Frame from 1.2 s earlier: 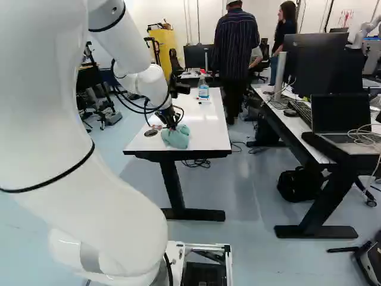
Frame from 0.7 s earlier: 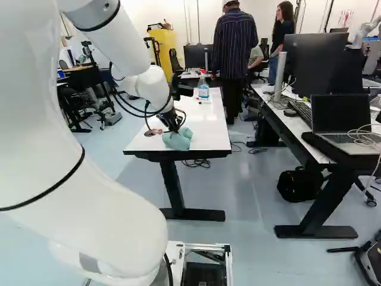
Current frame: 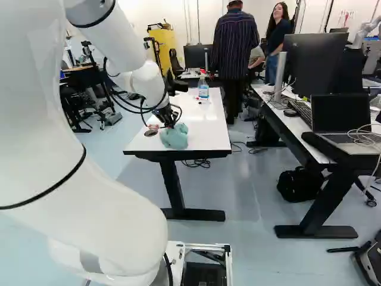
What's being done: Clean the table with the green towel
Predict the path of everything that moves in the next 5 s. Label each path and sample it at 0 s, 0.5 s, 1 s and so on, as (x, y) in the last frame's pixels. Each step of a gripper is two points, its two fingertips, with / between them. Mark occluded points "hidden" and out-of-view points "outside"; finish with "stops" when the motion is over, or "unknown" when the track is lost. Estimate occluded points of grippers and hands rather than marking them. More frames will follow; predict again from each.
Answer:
green towel: (174, 136) (166, 133) (159, 131) (155, 131) (151, 131) stops
robot's right gripper: (174, 129)/(175, 129) (166, 125)/(168, 125) (158, 123)/(160, 123) (151, 122)/(152, 122) (147, 121)/(153, 122) (138, 119)/(161, 121) (142, 118)/(165, 121) (151, 118)/(174, 121) (159, 119)/(182, 123) (167, 120)/(190, 125) (170, 120)/(192, 125)

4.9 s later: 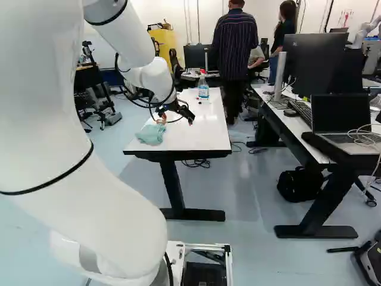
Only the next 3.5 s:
robot's right gripper: (169, 120)/(192, 125) (170, 121)/(193, 126) (171, 123)/(194, 128) (171, 126)/(195, 130) (170, 130)/(194, 132) (167, 133)/(192, 134) (164, 136)/(190, 136) (163, 137)/(189, 137)

